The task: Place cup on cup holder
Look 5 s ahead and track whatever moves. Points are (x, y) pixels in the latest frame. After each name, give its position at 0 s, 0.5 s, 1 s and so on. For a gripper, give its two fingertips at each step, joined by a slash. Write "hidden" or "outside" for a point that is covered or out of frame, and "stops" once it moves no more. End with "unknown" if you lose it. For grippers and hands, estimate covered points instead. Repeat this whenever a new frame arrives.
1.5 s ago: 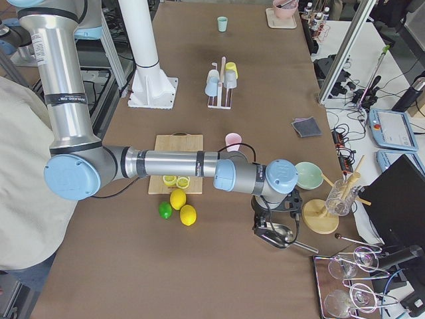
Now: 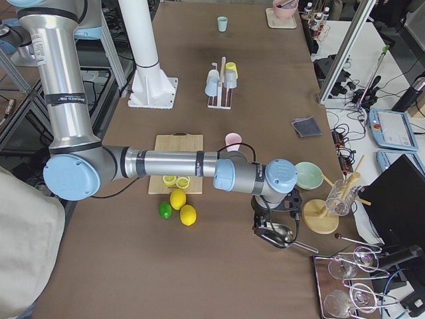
wooden mug tree: (330, 205) (330, 205) (330, 205) (329, 204) (328, 202) (326, 199) (322, 196) (316, 190) (310, 185) stops
clear glass mug: (341, 197) (341, 197) (341, 197) (339, 194) (335, 188) (331, 183) (325, 174) (316, 161) (307, 148) (303, 144) (303, 144)
robot's right gripper: (255, 204)/(255, 228) (254, 203)/(254, 227) (253, 199)/(253, 222) (257, 191)/(258, 213) (276, 174)/(278, 195) (285, 153)/(287, 171) (282, 139)/(286, 154) (280, 130)/(284, 145) (272, 125)/(278, 139) (252, 119)/(258, 132) (238, 120)/(246, 132)

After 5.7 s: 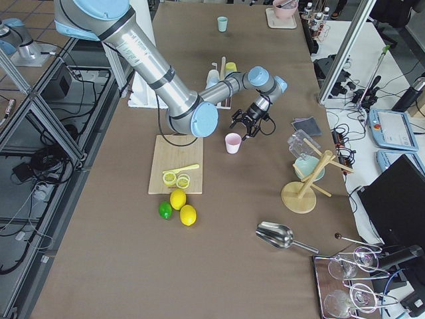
robot's left gripper: (243, 1)/(249, 5) (239, 12)/(246, 16) (235, 15)/(242, 18) (232, 15)/(239, 18) (229, 15)/(236, 19) (229, 17)/(236, 20) (228, 19)/(235, 22) (225, 18)/(231, 22) (223, 19)/(230, 23) (222, 22)/(229, 26) (220, 25)/(226, 29)
robot's right gripper: (230, 128)/(241, 140) (227, 131)/(239, 141) (229, 136)/(244, 145) (231, 138)/(245, 147) (231, 137)/(246, 146) (231, 137)/(246, 146) (231, 136)/(246, 145) (230, 135)/(244, 145) (228, 136)/(242, 145) (224, 137)/(238, 147) (221, 137)/(235, 147)

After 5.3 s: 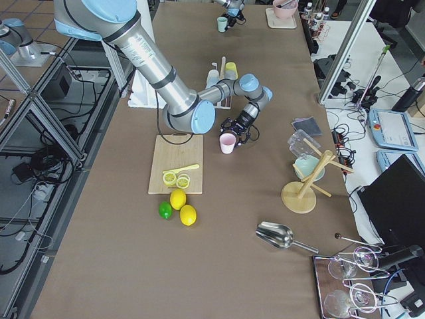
pink cup: (227, 143) (227, 143) (227, 143) (227, 143) (227, 143) (227, 142) (226, 142) (227, 143) (227, 143) (230, 143) (242, 138)
mint green cup: (222, 24) (224, 22) (225, 20) (229, 16) (236, 9) (242, 2) hidden hidden hidden hidden hidden
robot's left gripper: (219, 26)/(225, 30) (216, 26)/(222, 30) (217, 24)/(222, 27) (227, 21)/(232, 23) (233, 18)/(238, 19) (240, 7)/(245, 6) outside outside outside outside outside
robot's right gripper: (220, 137)/(233, 148) (219, 138)/(232, 149) (219, 138)/(232, 149) (219, 139)/(232, 149) (218, 139)/(231, 150) (218, 137)/(231, 148) (218, 138)/(231, 149) (218, 137)/(231, 149) (218, 138)/(230, 148) (221, 140)/(231, 148) (231, 138)/(243, 147)

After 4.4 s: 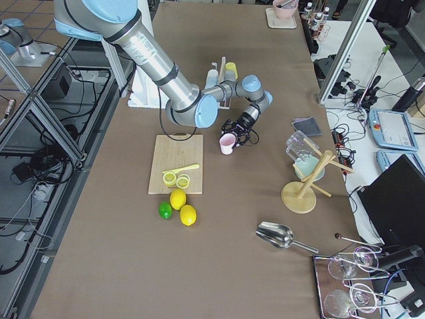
pink cup: (228, 144) (240, 139) (253, 134) (266, 127) (280, 109) (279, 91) (260, 74) (246, 65) (241, 67) (236, 70) (235, 70)
mint green cup: hidden hidden hidden hidden hidden hidden hidden (250, 6) (233, 20) (218, 33) (216, 38)
robot's left gripper: outside outside outside outside outside outside outside outside (241, 14)/(230, 14) (224, 33)/(212, 32) (222, 39)/(211, 38)
robot's right gripper: (220, 139)/(231, 148) (229, 139)/(241, 147) (241, 136)/(254, 144) (258, 127)/(270, 135) (274, 107)/(284, 115) (271, 89)/(281, 97) (257, 71)/(268, 78) (234, 66)/(245, 72) (232, 70)/(244, 75) stops

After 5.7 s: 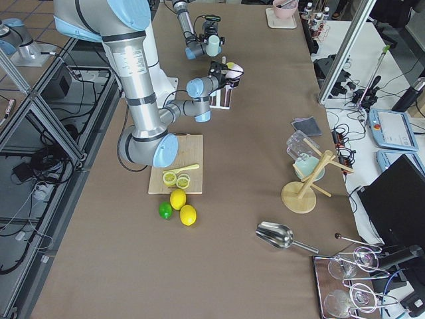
pink cup: (232, 71) (234, 69) (233, 70) (232, 71) (231, 73) (230, 76) (229, 79) (229, 83) stops
mint green cup: (213, 45) (211, 48) (211, 49) (212, 51) (213, 52) (214, 53) (214, 54) (214, 56) (213, 63) (212, 68) (212, 68)
robot's left gripper: (219, 45)/(208, 44) (217, 47)/(206, 46) (217, 50)/(206, 49) (217, 51)/(206, 50) (221, 51)/(210, 51) (222, 53)/(210, 52) (221, 54)/(210, 53) (221, 56)/(210, 55) (220, 57)/(209, 56) (222, 56)/(207, 55) (224, 51)/(208, 50)
robot's right gripper: (229, 75)/(239, 79) (229, 72)/(240, 76) (229, 73)/(239, 77) (228, 75)/(238, 78) (225, 74)/(238, 79) (223, 74)/(237, 80) (225, 74)/(239, 79) (228, 81)/(243, 87) (232, 102)/(246, 110) (232, 117)/(242, 131) (235, 127)/(239, 143)

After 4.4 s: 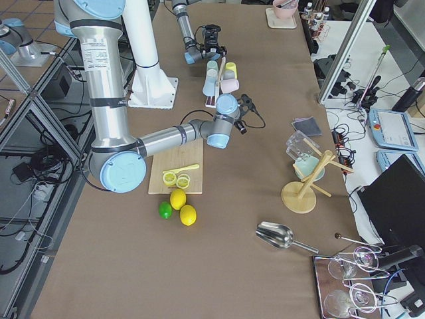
robot's left gripper: (222, 56)/(207, 56) (223, 53)/(208, 52) (226, 42)/(211, 43) (238, 32)/(225, 35) (244, 35)/(233, 39) (246, 35)/(238, 40) (255, 10)/(250, 16) outside outside outside outside
robot's right gripper: (232, 115)/(242, 128) (235, 126)/(239, 142) (236, 134)/(234, 150) (229, 146)/(224, 161) (223, 151)/(217, 167) (220, 154)/(216, 171) (219, 154)/(217, 172) (220, 159)/(218, 177) (219, 171)/(215, 190) (213, 187)/(205, 206) (210, 194)/(201, 214)

